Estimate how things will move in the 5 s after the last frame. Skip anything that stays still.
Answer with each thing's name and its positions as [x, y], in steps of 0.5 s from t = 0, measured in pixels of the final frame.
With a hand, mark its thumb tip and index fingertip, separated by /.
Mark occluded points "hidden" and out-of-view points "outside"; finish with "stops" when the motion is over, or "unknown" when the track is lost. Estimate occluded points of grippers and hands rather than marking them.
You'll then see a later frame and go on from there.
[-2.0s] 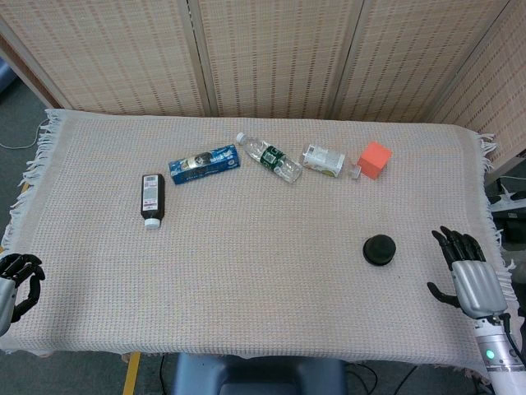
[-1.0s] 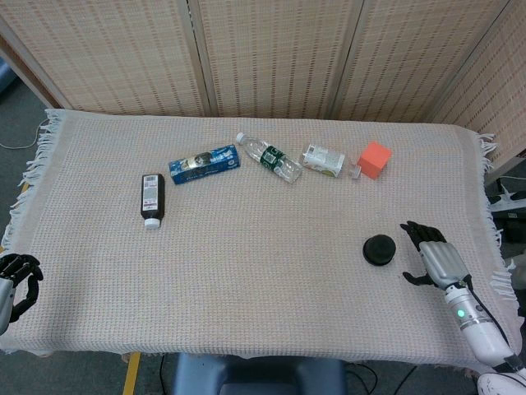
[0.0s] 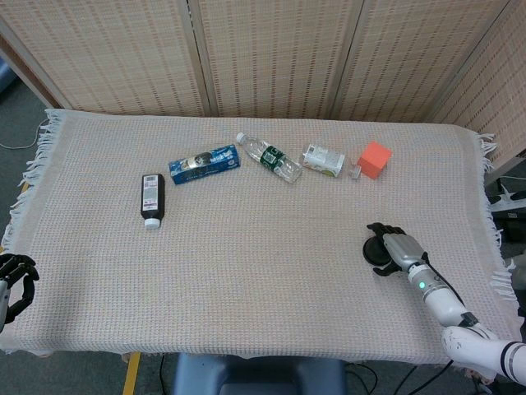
black dice cup cover: [380, 249] [380, 249] [380, 249] [380, 249] [381, 250] [380, 245] [378, 233] [390, 230] [400, 237] [383, 221] [397, 232]
black dice cup base with white dice: [378, 251] [378, 251] [378, 251] [378, 251] [379, 251] [380, 247] [378, 235] [389, 232] [399, 238] [383, 222] [396, 234]
right robot hand: [374, 269]/[367, 226] [372, 267]/[366, 225] [374, 266]/[367, 221] [373, 265]/[365, 226] [374, 264]/[368, 234] [375, 259]/[369, 233] [374, 250]/[369, 221] [386, 247]/[380, 217] [394, 252]/[390, 223] [381, 240]/[373, 207] [394, 249]/[387, 218]

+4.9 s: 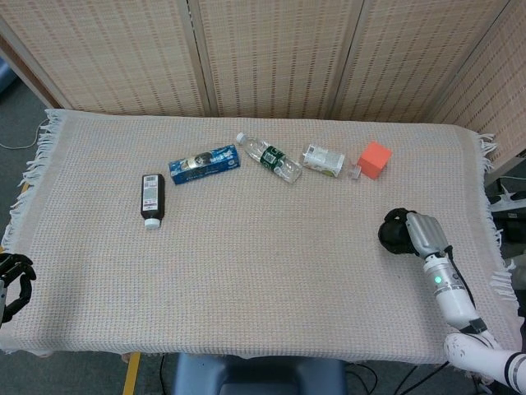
black dice cup cover: [394, 234] [408, 227] [391, 238] [396, 234] [405, 230] [396, 245] [388, 263] [389, 268] stops
black dice cup base with white dice: [394, 235] [407, 229] [389, 239] [394, 236] [404, 231] [395, 247] [386, 265] [388, 271] stops
right robot hand: [391, 250]/[385, 220] [404, 244]/[399, 212] [387, 254]/[380, 224] [392, 251]/[385, 220] [400, 247]/[395, 215] [393, 260]/[386, 231] [385, 277]/[376, 250] [387, 282]/[376, 255] [389, 284]/[375, 246] [391, 284]/[379, 237] [394, 286]/[382, 234]

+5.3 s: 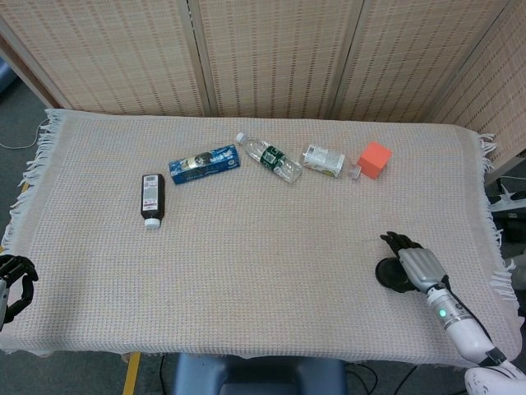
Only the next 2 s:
black dice cup cover: [392, 271] [393, 267] [400, 259] [419, 254] [435, 259]
right robot hand: [396, 289]/[381, 237] [394, 284]/[385, 244] [399, 276]/[395, 244] [418, 271]/[417, 239] [432, 274]/[431, 244]

